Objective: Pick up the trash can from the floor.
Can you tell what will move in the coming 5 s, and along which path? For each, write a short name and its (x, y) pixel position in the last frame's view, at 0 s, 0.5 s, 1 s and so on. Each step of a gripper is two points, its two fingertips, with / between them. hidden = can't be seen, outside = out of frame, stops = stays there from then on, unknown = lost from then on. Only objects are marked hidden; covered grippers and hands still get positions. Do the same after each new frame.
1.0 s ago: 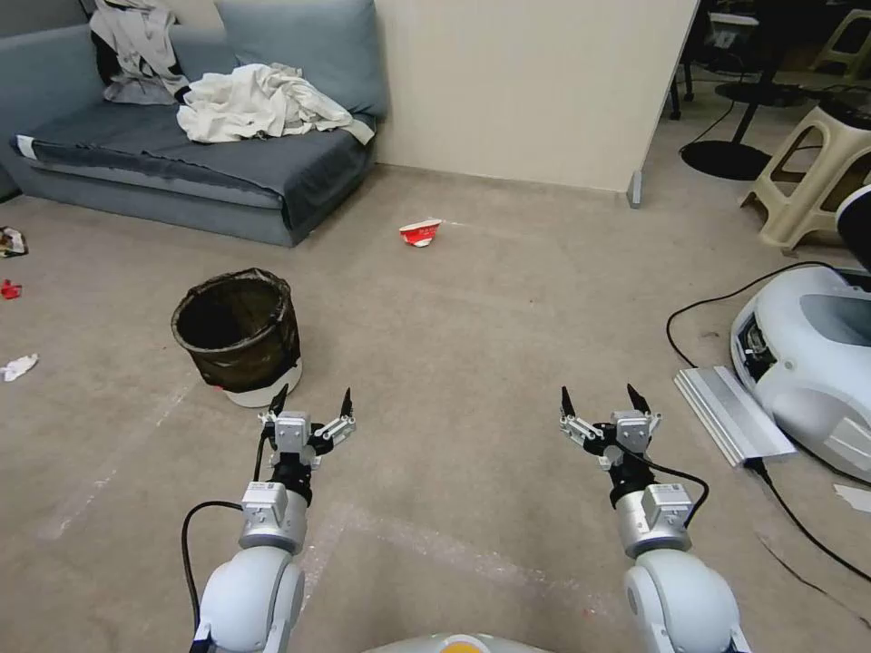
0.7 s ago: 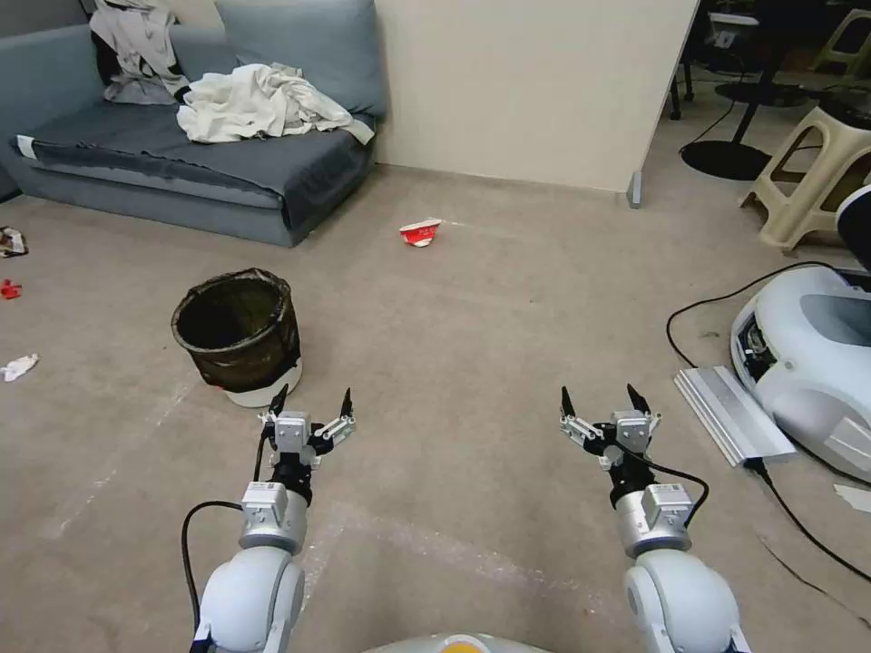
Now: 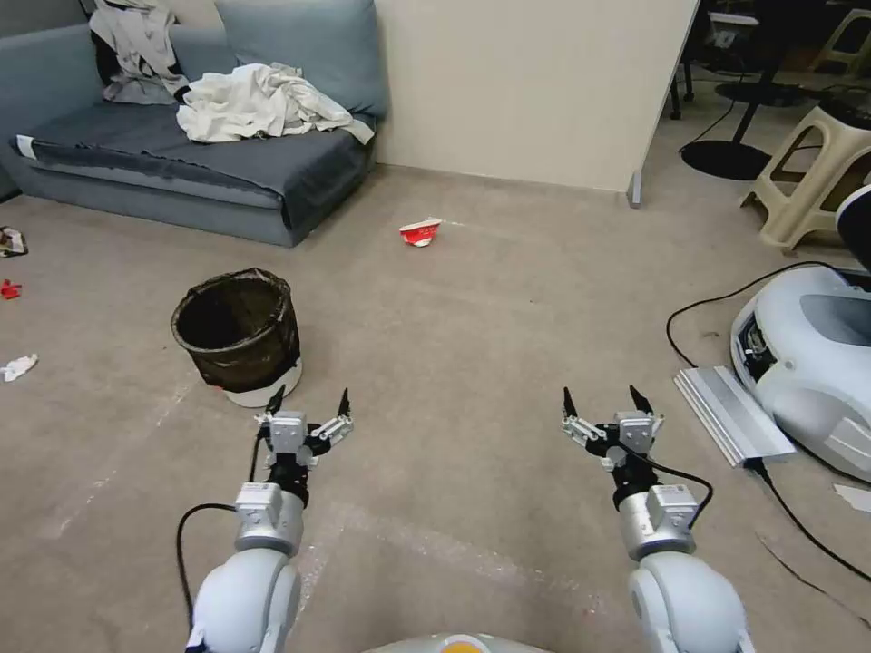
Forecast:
trash can with black liner: (241, 336) (241, 336) (241, 336) (267, 328) (311, 317) (353, 309) (388, 306) (388, 317) (389, 329) (387, 353) (381, 393)
robot's left gripper: (284, 386)/(347, 388) (237, 394)/(309, 389) (240, 398)/(311, 393) (235, 396)/(306, 391) (229, 397)/(301, 391) (226, 398)/(298, 391) (220, 399)/(293, 390) (211, 396)/(285, 386) (206, 393)/(280, 382) stops
robot's right gripper: (634, 381)/(568, 383) (672, 376)/(598, 371) (665, 374)/(592, 370) (665, 369)/(592, 366) (663, 368)/(592, 364) (660, 366)/(589, 364) (658, 365)/(587, 363) (645, 362)/(576, 365) (636, 359)/(568, 364) (629, 361)/(563, 366) (623, 362)/(557, 367)

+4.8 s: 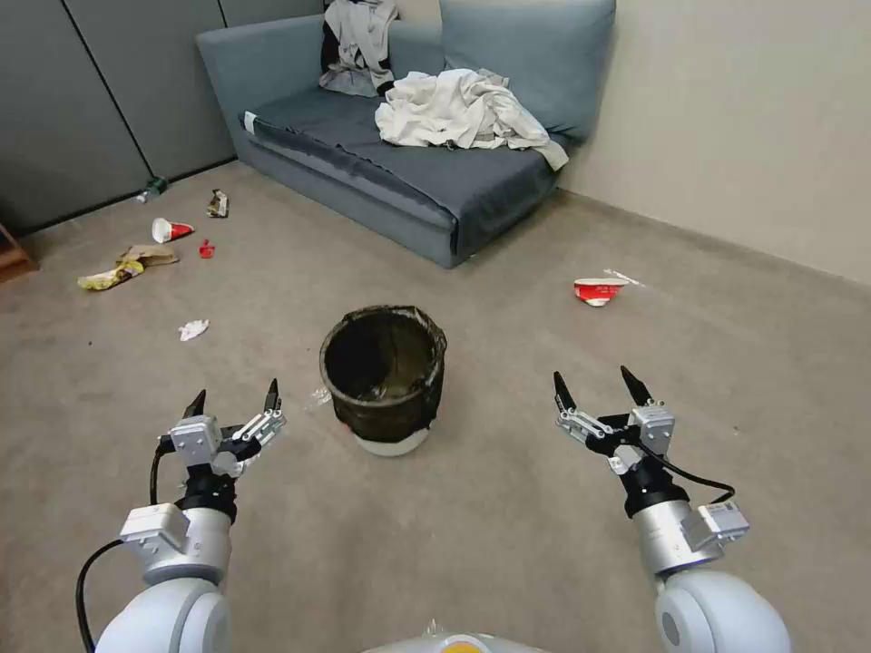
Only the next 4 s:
trash can with black liner: (384, 378) (377, 415) (377, 415) (377, 415) (377, 415) (375, 411) (372, 406) (368, 403) (363, 400)
robot's left gripper: (205, 391)/(277, 379) (214, 390)/(282, 377) (262, 400)/(317, 384) (294, 408)/(341, 391) (309, 414)/(334, 405) (323, 412)/(324, 411) (308, 397)/(309, 397) (291, 394)/(292, 394) (295, 400)/(295, 399)
robot's right gripper: (624, 362)/(558, 367) (619, 359)/(554, 365) (629, 360)/(563, 366) (645, 367)/(577, 369) stops

